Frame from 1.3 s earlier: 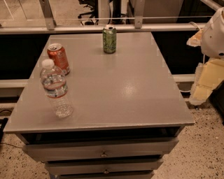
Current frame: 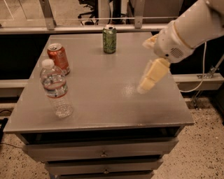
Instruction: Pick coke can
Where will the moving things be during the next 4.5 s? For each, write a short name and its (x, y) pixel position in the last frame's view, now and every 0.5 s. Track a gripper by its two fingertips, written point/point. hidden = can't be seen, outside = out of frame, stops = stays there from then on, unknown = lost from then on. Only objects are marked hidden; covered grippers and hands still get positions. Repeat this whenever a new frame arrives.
robot gripper: (140, 91)/(143, 44) (122, 84)/(129, 40) (120, 84)/(127, 40) (103, 80)/(112, 38) (86, 76)/(96, 37) (70, 73)/(81, 37) (57, 72)/(69, 40) (52, 69)/(63, 43) (50, 65)/(61, 44) (50, 60)/(62, 44)

